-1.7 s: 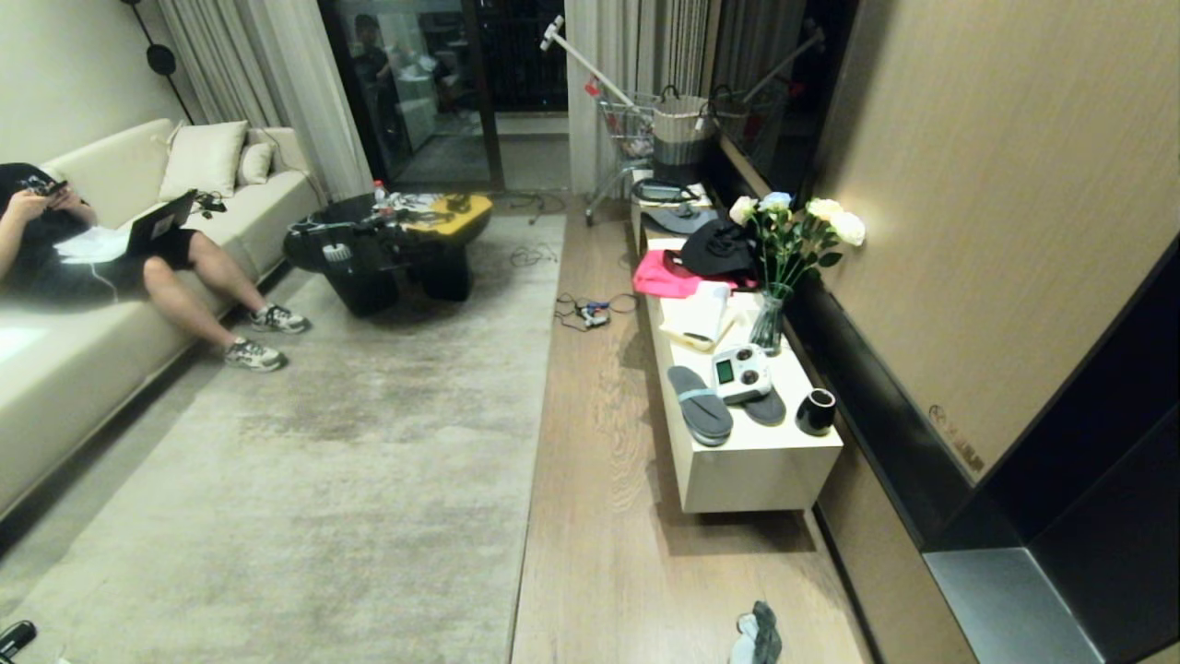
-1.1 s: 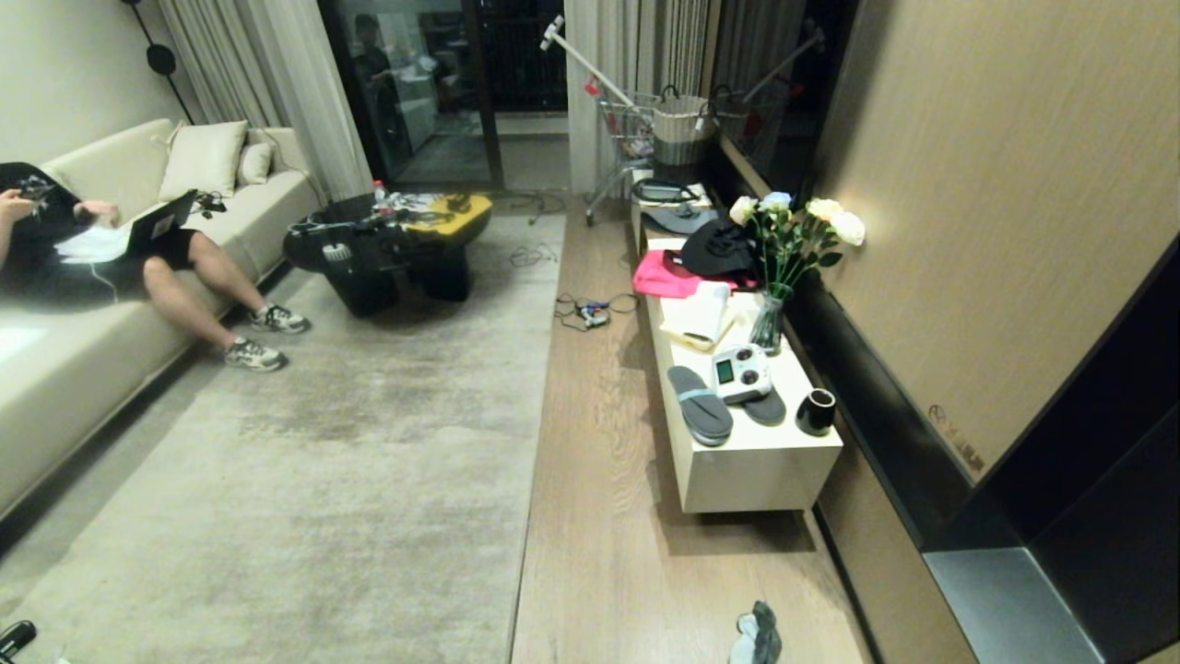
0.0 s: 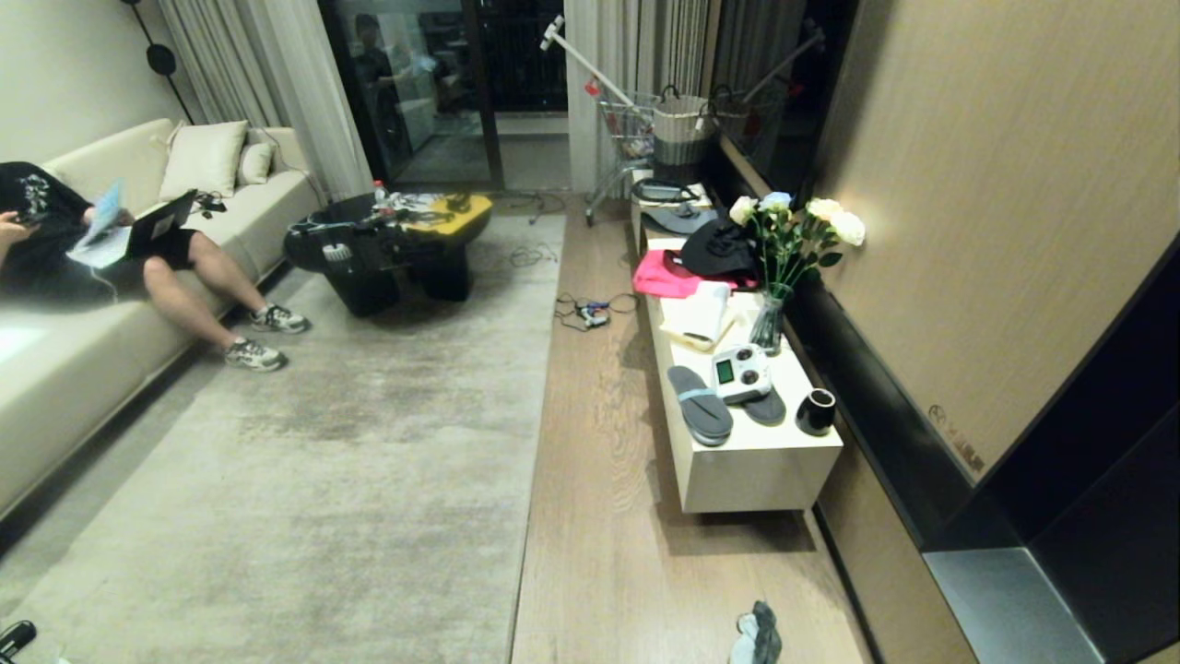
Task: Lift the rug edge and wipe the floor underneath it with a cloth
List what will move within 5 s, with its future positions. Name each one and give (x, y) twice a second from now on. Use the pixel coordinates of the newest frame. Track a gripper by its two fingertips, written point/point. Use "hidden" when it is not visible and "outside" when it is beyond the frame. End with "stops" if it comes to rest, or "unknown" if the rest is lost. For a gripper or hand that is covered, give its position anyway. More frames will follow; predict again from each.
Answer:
grey and white cloth: (756, 638) (756, 638) (756, 638) (756, 638) (756, 638) (756, 638) (759, 635) (763, 629) (770, 620) (777, 609) (784, 594)

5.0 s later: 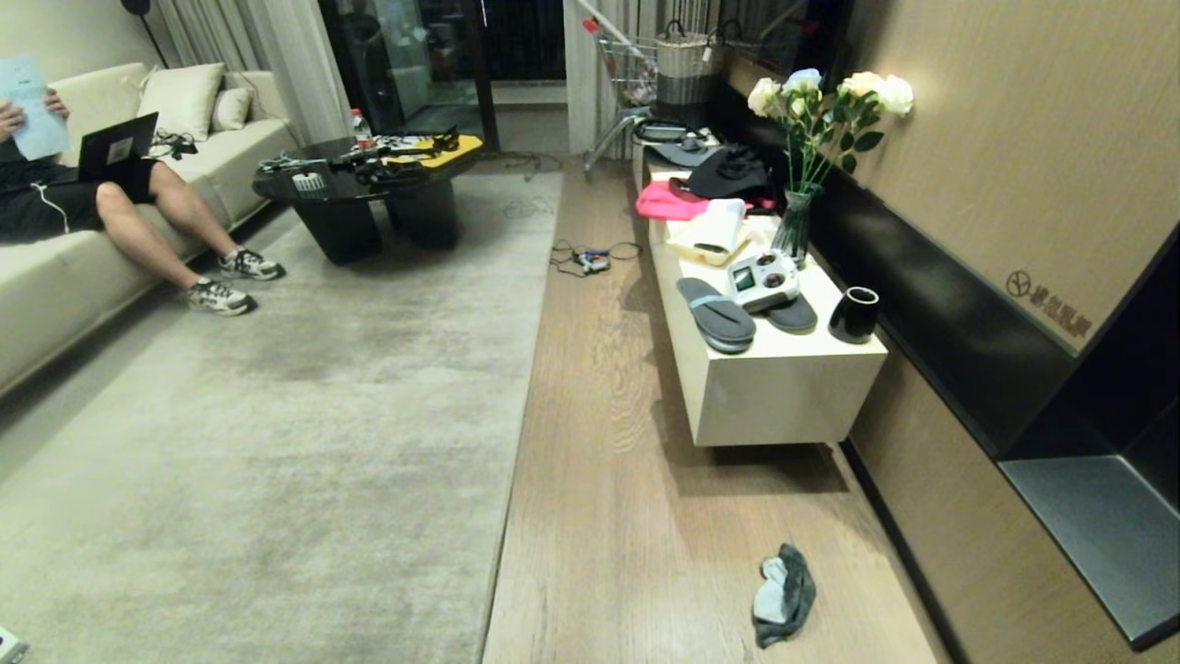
grey and white cloth: (784, 594) (785, 592) (787, 590) (787, 587) (787, 587) (788, 571) (790, 552) (791, 533) (795, 507) (801, 482) (810, 457)

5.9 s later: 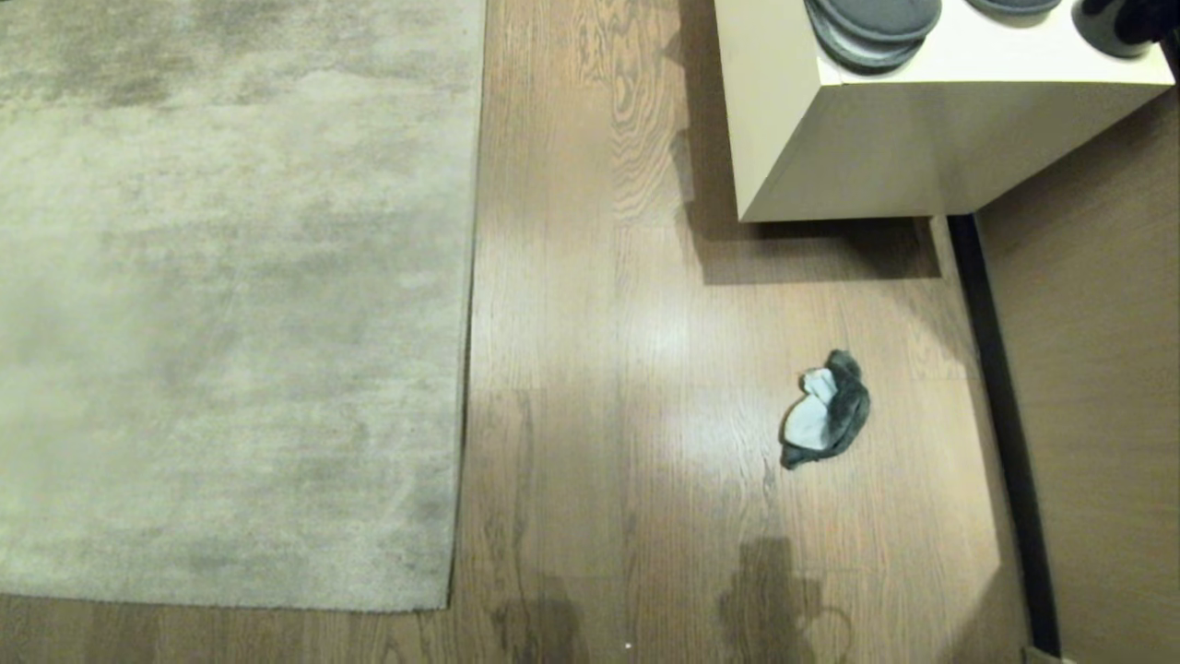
grey and white cloth: (826, 411) (845, 388) (864, 365) (883, 342) (913, 318) (935, 302) stops

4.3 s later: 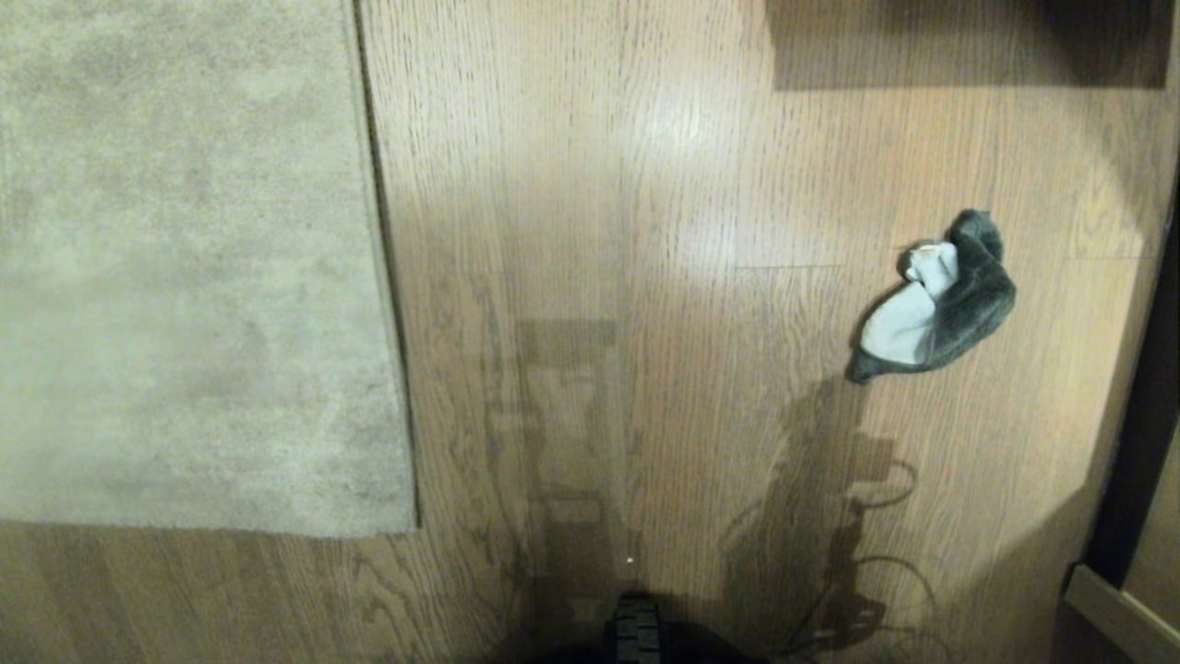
robot's right gripper: outside outside (1154, 624)/(1156, 624) (1015, 450)/(1017, 450) (1032, 342)/(1034, 342) (1027, 343)/(1071, 342) (1021, 347)/(1100, 347) (999, 313)/(1086, 309) (964, 307)/(1048, 304) (945, 315)/(1026, 312) (944, 318)/(1025, 315)

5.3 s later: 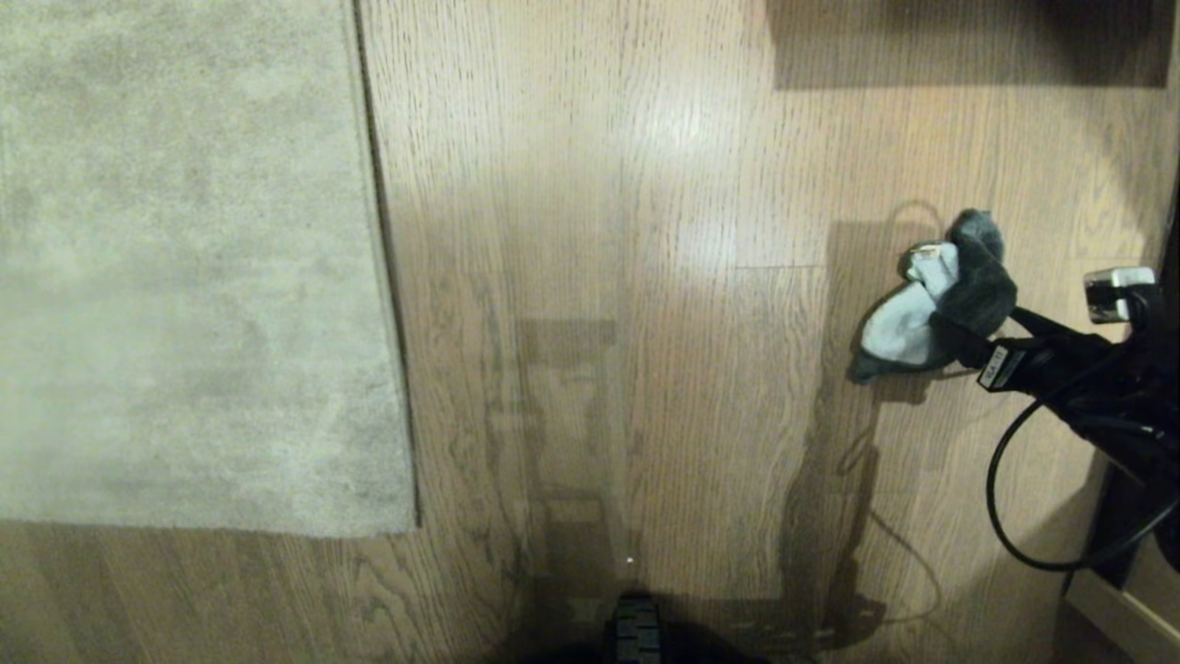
grey and white cloth: (937, 301) (937, 301) (937, 301) (937, 301) (937, 301) (938, 301) (940, 303) (951, 297) (962, 292) (974, 288) (1017, 293)
robot's right gripper: (948, 316)/(1031, 314) (951, 317)/(1033, 315) (953, 307)/(1036, 305) (945, 311)/(1026, 309) (938, 304)/(1016, 304) (934, 311)/(1011, 311) (941, 313)/(1000, 313) (971, 303)/(976, 303) (977, 299)/(981, 299) (999, 296)/(1004, 296) (1030, 292)/(1036, 292)

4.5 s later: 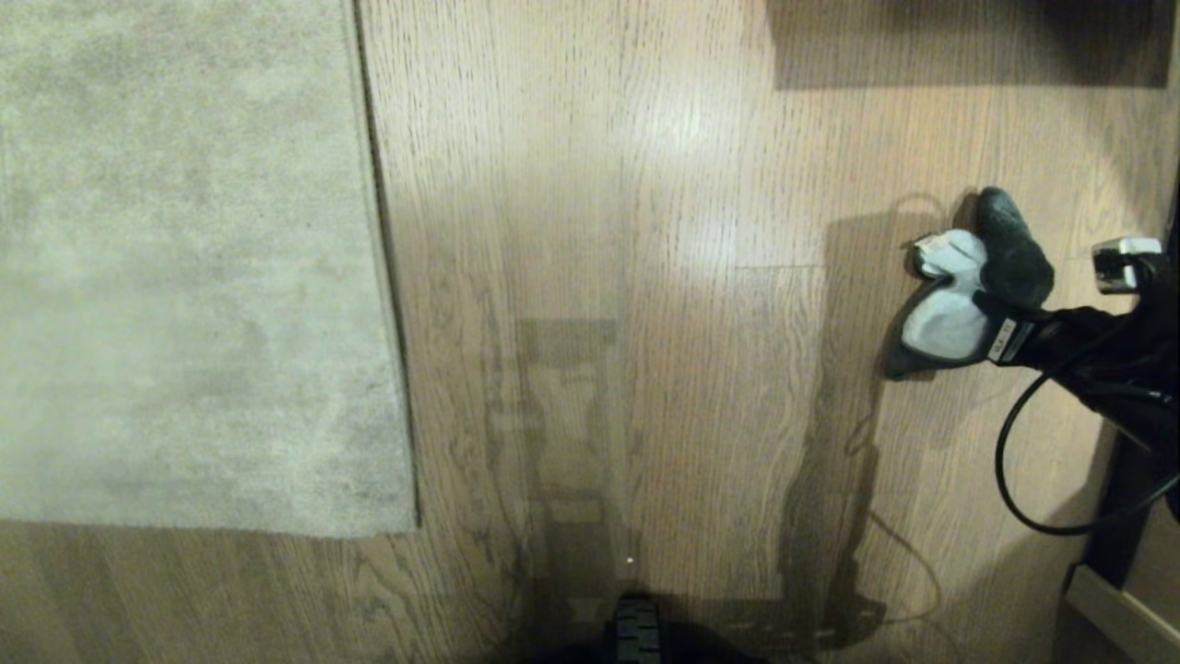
grey and white cloth: (972, 288) (1014, 292) (1056, 297) (1095, 352) (1132, 440) (1152, 528) (1156, 598) (1150, 632) (1145, 646) stops
robot's right gripper: (997, 295)/(1002, 295) (1028, 293)/(1033, 293) (1075, 299)/(1081, 299) (1162, 320)/(1169, 320) outside outside outside outside outside stops

